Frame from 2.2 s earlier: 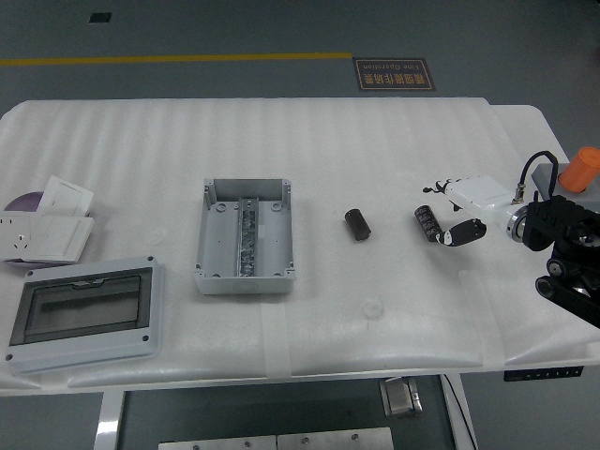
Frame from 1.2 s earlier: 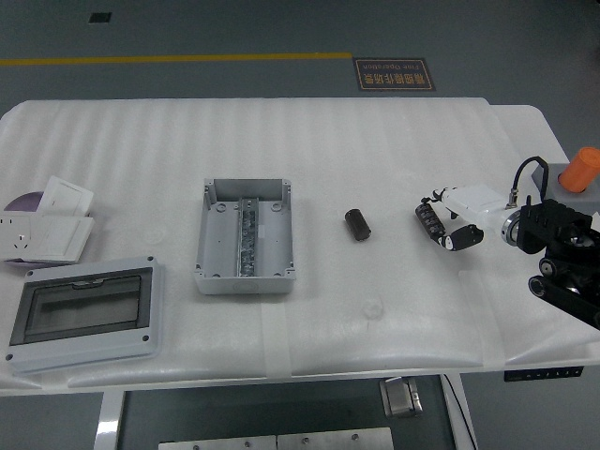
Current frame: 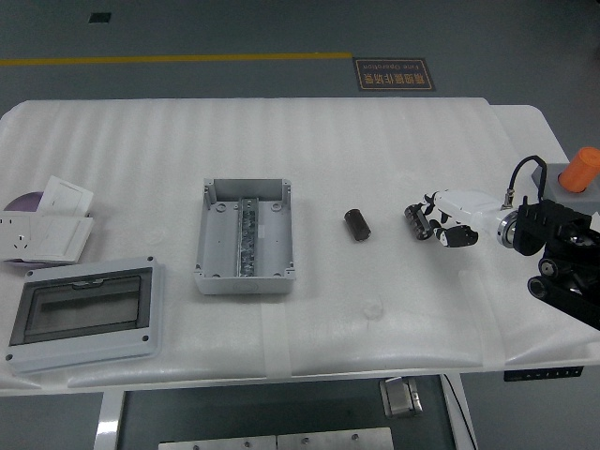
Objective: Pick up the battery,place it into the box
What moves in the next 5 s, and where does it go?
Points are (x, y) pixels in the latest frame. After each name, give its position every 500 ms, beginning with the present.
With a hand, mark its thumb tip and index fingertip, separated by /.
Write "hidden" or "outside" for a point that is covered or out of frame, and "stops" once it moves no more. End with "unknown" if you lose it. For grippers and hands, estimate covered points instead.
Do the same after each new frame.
black cylindrical battery: (418, 222) (399, 225) (384, 227) (394, 226) (390, 227) (388, 227) (386, 222) (366, 204) (300, 182) (276, 237) (274, 258)
white five-fingered robot hand: (432, 222)/(417, 206) (426, 245)/(414, 207) (421, 241)/(402, 188) (401, 241)/(385, 190) (401, 244)/(385, 194) (393, 245)/(380, 198) (393, 239)/(376, 202) (373, 223)/(355, 183) (307, 204)/(289, 157) (270, 234)/(258, 179) (319, 241)/(309, 188)

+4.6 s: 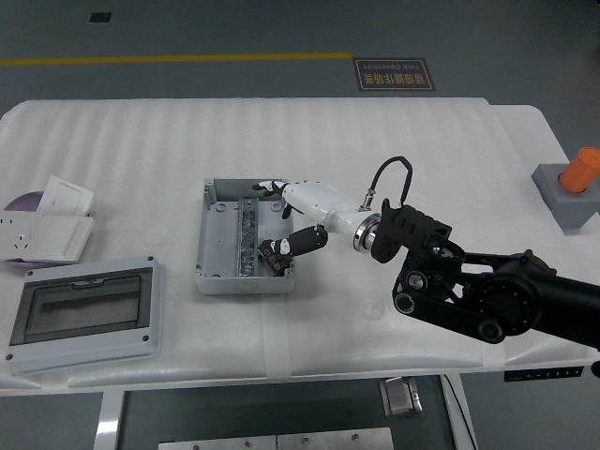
dark brown cylindrical battery: hidden (357, 224) (357, 224) (357, 224) (357, 224) (357, 226) (349, 217) (310, 207) (265, 224) (248, 232) (248, 232)
white five-fingered robot hand: (263, 245)/(253, 188) (340, 240)/(330, 189) (373, 241)/(363, 195) (365, 242)/(354, 196) (361, 247)/(349, 204) (364, 243)/(348, 208) (359, 232)/(340, 199) (321, 223)/(300, 187) (274, 238)/(254, 189) (273, 232)/(258, 174) (307, 208)/(306, 150)

